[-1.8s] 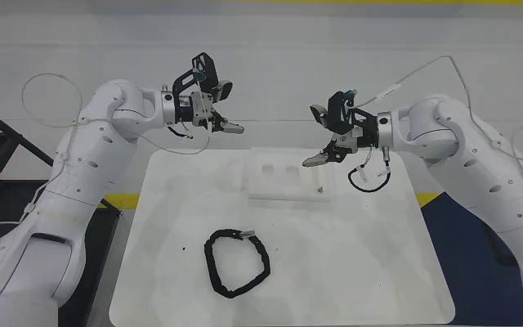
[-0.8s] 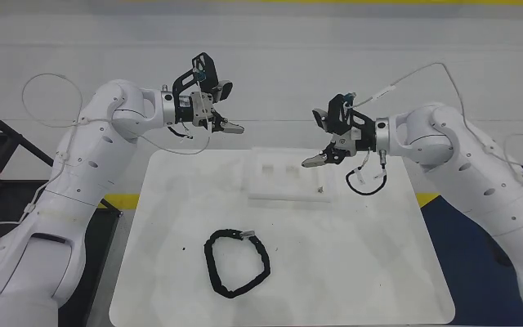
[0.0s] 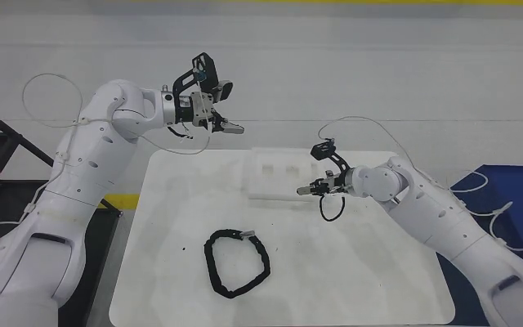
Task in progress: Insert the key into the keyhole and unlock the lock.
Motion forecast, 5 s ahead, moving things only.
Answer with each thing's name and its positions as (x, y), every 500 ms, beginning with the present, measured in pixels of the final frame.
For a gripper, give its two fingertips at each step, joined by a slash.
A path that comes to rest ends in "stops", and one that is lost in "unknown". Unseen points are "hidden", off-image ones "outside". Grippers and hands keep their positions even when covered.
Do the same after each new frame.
small silver key: hidden hidden hidden hidden hidden (320, 190) (320, 190) (320, 190) (319, 186) (314, 183) (310, 179)
robot's right gripper: (297, 193)/(325, 180) (295, 187)/(324, 181) (295, 188)/(325, 182) (299, 195)/(332, 189) (304, 194)/(325, 190) (310, 192)/(324, 190) (314, 192)/(322, 192) (317, 192)/(322, 192) (320, 189)/(321, 189) (320, 184)/(321, 184) (307, 178)/(307, 178)

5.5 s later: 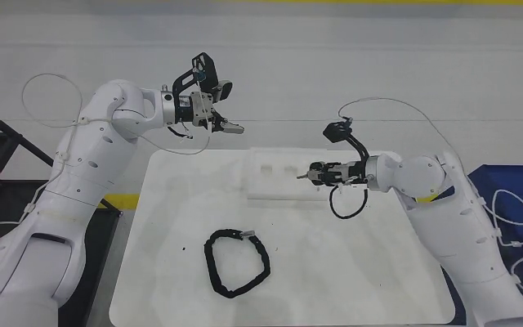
small silver key: (306, 176) (325, 164) (340, 155) stops
robot's left gripper: (231, 87)/(243, 133) (231, 87)/(243, 133) (231, 87)/(244, 133) (235, 130)/(245, 173) (242, 161)/(241, 205) (251, 181)/(243, 224) (250, 181)/(243, 224) (244, 192)/(240, 237) (245, 208)/(242, 254) (246, 211)/(241, 255) (246, 217)/(242, 248)
robot's right gripper: (307, 175)/(307, 175) (333, 162)/(334, 162) (342, 155)/(342, 155) stops

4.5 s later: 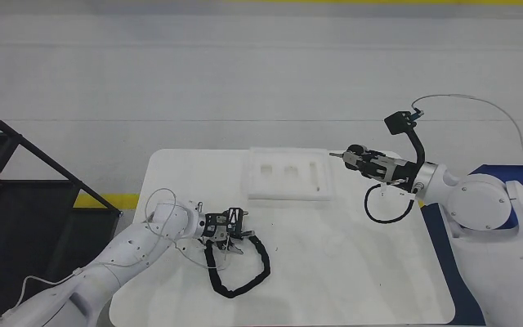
small silver key: (340, 155) (340, 155) (340, 155) (336, 161) (326, 180) (314, 191) (313, 189) (307, 219) (300, 222) (295, 222) (296, 218)
black chain lock: (237, 262) (237, 262) (238, 262) (242, 254) (250, 236) (263, 221) (266, 209) (272, 211) (280, 223) (287, 230) (283, 218)
robot's left gripper: (246, 211)/(241, 255) (246, 217)/(242, 248) (248, 233)/(248, 235) (256, 221)/(255, 223) (258, 212)/(258, 214) (271, 200)/(271, 202) (274, 193)/(274, 195) (276, 192)/(277, 195) (288, 207)/(289, 210) (293, 213)/(293, 215) (289, 200)/(289, 203)
robot's right gripper: (342, 155)/(342, 155) (342, 155)/(342, 155) (342, 155)/(342, 155) (342, 155)/(342, 155) (329, 180)/(330, 179) (313, 196)/(313, 196) (317, 187)/(317, 187) (311, 221)/(311, 221) (300, 223)/(300, 223) (297, 226)/(297, 226) (300, 220)/(300, 220)

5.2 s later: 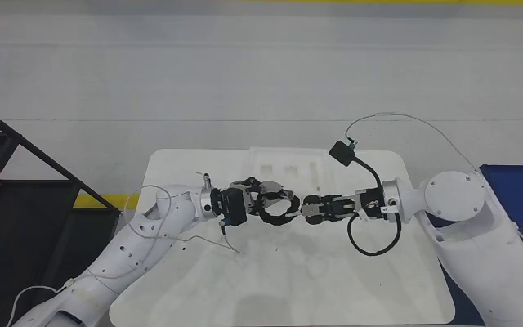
small silver key: (297, 213) (303, 202) (308, 190) (310, 185) (302, 190) (301, 189) (298, 192) (297, 199) (296, 197) stops
robot's right gripper: (300, 212)/(300, 212) (306, 193)/(306, 193) (310, 189)/(311, 189) (312, 185)/(312, 185) (304, 190)/(305, 190) (302, 190)/(302, 190) (300, 190)/(301, 190) (298, 200)/(299, 200) (296, 198)/(297, 198) stops

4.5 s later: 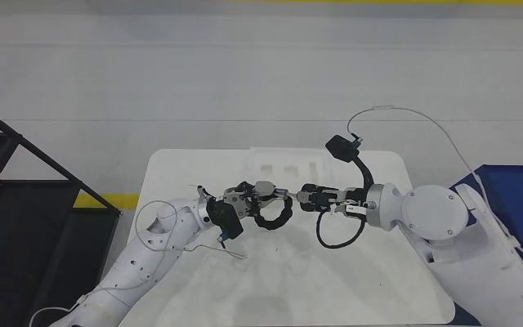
robot's right gripper: (296, 197)/(297, 197) (295, 198)/(295, 198) (295, 197)/(296, 198) (292, 200)/(292, 200) (285, 193)/(300, 195) (284, 207)/(311, 183) (299, 230)/(312, 175) (302, 231)/(312, 174) (302, 236)/(310, 173) (292, 245)/(298, 181) (307, 234)/(311, 170)

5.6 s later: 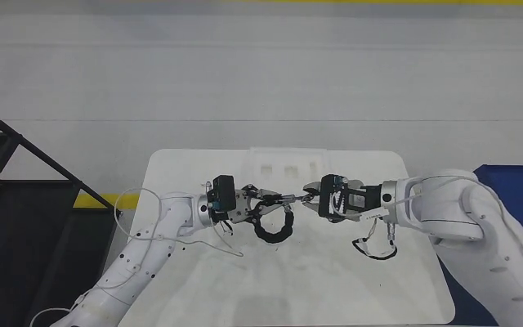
small silver key: (304, 198) (300, 199) (298, 200) (297, 202) (295, 212) (287, 241) (282, 258) (284, 262) stops
black chain lock: (273, 218) (276, 220) (279, 224) (281, 229) (277, 232) (271, 239) (266, 242) stops
robot's left gripper: (282, 197)/(282, 200) (283, 198)/(283, 201) (284, 199)/(284, 201) (285, 201)/(285, 203) (276, 204)/(276, 206) (268, 235)/(267, 237) (272, 234)/(262, 259) (264, 145)/(254, 196) (247, 74)/(252, 129) (243, 71)/(254, 118) (243, 71)/(254, 118)
robot's right gripper: (303, 206)/(304, 193) (296, 203)/(297, 203) (298, 199)/(298, 198) (296, 207)/(296, 206) (303, 232)/(316, 200) (306, 235)/(320, 188) (304, 229)/(311, 173) (321, 171)/(332, 119) (322, 154)/(330, 106) (320, 147)/(329, 99) (320, 147)/(329, 99)

